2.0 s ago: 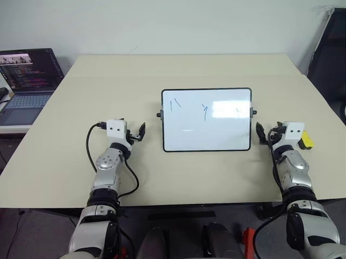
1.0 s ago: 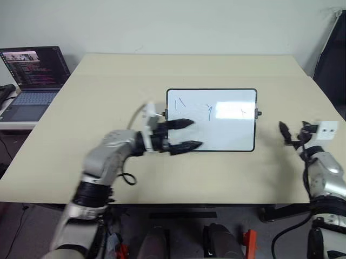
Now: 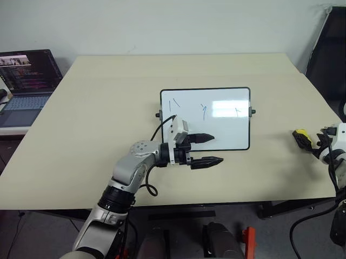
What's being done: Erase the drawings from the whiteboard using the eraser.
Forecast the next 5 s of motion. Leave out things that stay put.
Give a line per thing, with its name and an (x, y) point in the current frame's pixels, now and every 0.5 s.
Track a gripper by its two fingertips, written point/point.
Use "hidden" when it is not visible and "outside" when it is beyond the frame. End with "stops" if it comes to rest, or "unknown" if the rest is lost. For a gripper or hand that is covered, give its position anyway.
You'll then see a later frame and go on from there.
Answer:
yellow and black eraser: (303, 139) (305, 138) (305, 138) (315, 116) (198, 81) (183, 94) (180, 95) (169, 112) (181, 103) (199, 76) (227, 83)
left gripper: (223, 159)/(215, 138) (224, 160)/(215, 138) (223, 160)/(214, 138) (208, 149)/(198, 128) (172, 135)/(159, 118) (161, 131)/(143, 116) (164, 132)/(146, 118) (165, 133)/(148, 119) (168, 133)/(152, 118) (171, 131)/(155, 115) (170, 133)/(155, 115)
right gripper: (295, 134)/(317, 134) (297, 134)/(312, 136) (297, 135)/(310, 135) (307, 115)/(321, 114) (189, 86)/(203, 76) (173, 97)/(182, 89) (172, 97)/(182, 89) (162, 115)/(172, 107) (174, 106)/(184, 99) (192, 78)/(204, 73) (218, 86)/(232, 79)

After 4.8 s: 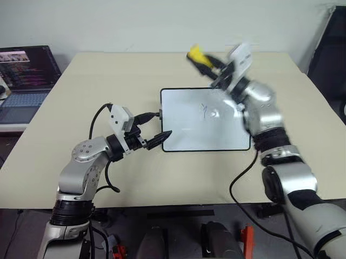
yellow and black eraser: (200, 58) (268, 119) (268, 120) (268, 122) (245, 90) (216, 100) (198, 124) (239, 125) (280, 126) (291, 123) (289, 123)
left gripper: (172, 131)/(156, 114) (166, 135)/(152, 116) (165, 137)/(152, 117) (164, 138)/(152, 117) (169, 138)/(156, 117) (176, 142)/(163, 122) (175, 144)/(162, 124) (170, 141)/(158, 120) (165, 137)/(153, 117) (162, 136)/(151, 115) (162, 136)/(151, 115)
right gripper: (191, 61)/(206, 55) (257, 122)/(271, 115) (256, 124)/(271, 116) (256, 125)/(270, 117) (237, 91)/(252, 86) (208, 101)/(221, 97) (191, 127)/(201, 120) (231, 128)/(243, 121) (270, 129)/(284, 122) (280, 126)/(296, 119) (278, 127)/(293, 119)

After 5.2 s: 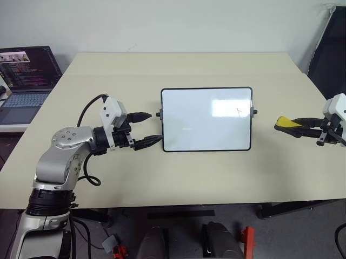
yellow and black eraser: (288, 124) (271, 116) (252, 110) (229, 112) (207, 135) (214, 142) (214, 142) (214, 142) (214, 142) (220, 131) (227, 119)
left gripper: (162, 136)/(152, 115) (167, 139)/(156, 118) (171, 142)/(160, 122) (175, 145)/(163, 124) (177, 144)/(166, 123) (191, 140)/(181, 119) (186, 145)/(177, 124) (182, 151)/(173, 130) (178, 155)/(170, 134) (181, 153)/(172, 132) (183, 151)/(174, 129)
right gripper: (277, 127)/(292, 120) (261, 118)/(275, 112) (243, 110)/(257, 107) (222, 112)/(234, 109) (212, 128)/(222, 124) (283, 92)/(288, 90) (255, 113)/(263, 107) (227, 135)/(237, 124) (205, 152)/(217, 138) (215, 140)/(227, 130) (225, 128)/(236, 122)

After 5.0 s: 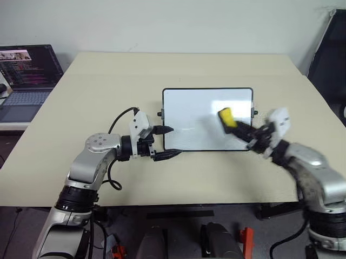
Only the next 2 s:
yellow and black eraser: (227, 119) (288, 133) (309, 142) (306, 142) (313, 145)
left gripper: (183, 151)/(174, 129) (190, 152)/(182, 130) (191, 154)/(183, 132) (145, 111)/(124, 99) (146, 121)/(125, 118)
right gripper: (225, 128)/(236, 122) (285, 139)/(297, 136) (301, 137)/(317, 141) (279, 120)/(299, 120) (265, 128)/(284, 129)

